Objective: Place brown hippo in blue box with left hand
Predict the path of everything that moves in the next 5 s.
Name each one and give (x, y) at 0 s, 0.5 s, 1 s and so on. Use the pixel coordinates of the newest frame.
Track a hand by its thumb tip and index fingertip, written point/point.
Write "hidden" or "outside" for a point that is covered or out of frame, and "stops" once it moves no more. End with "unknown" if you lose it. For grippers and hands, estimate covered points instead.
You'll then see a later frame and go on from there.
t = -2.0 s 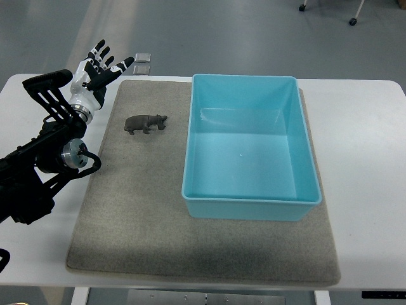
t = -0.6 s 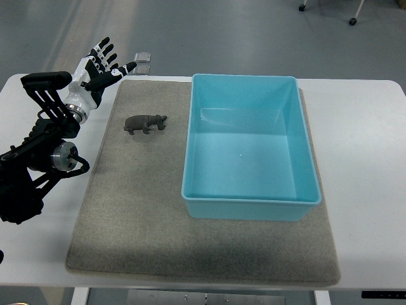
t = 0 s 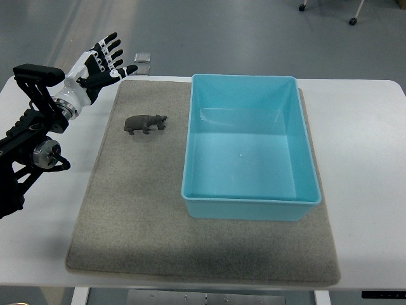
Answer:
black and white robot hand: (136, 67)/(116, 34) (135, 93)/(129, 43) (133, 125)/(141, 80) (138, 128)/(145, 84) (144, 131)/(153, 86) (141, 131)/(152, 87) (139, 132)/(150, 88) (143, 132)/(154, 91) (146, 131)/(156, 101) (148, 128)/(155, 110) (148, 128)/(154, 111)

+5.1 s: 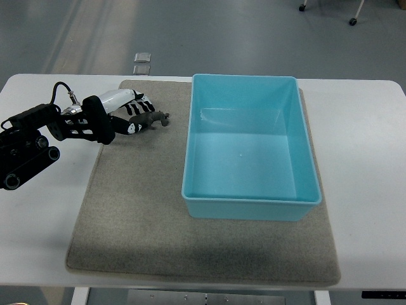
brown toy hippo: (149, 120) (151, 92) (177, 75) (222, 93) (252, 134) (255, 157) (250, 171) stops
black and white robot hand: (148, 128)/(154, 111) (149, 99)/(157, 82) (173, 82)/(183, 64) (217, 101)/(229, 83) (246, 141)/(261, 125) (249, 161)/(264, 148) (244, 171)/(275, 133) (236, 129)/(257, 77) (204, 57)/(191, 11) (165, 38)/(142, 6) (144, 51)/(120, 30)

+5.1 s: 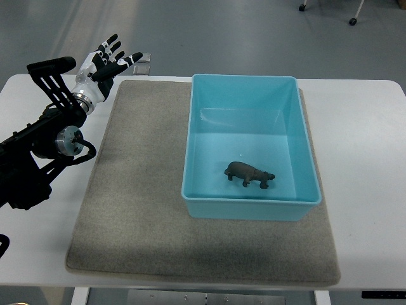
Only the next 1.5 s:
black and white robot hand: (141, 55)/(117, 35) (133, 53)/(109, 39) (134, 52)/(111, 37) (136, 53)/(114, 38)

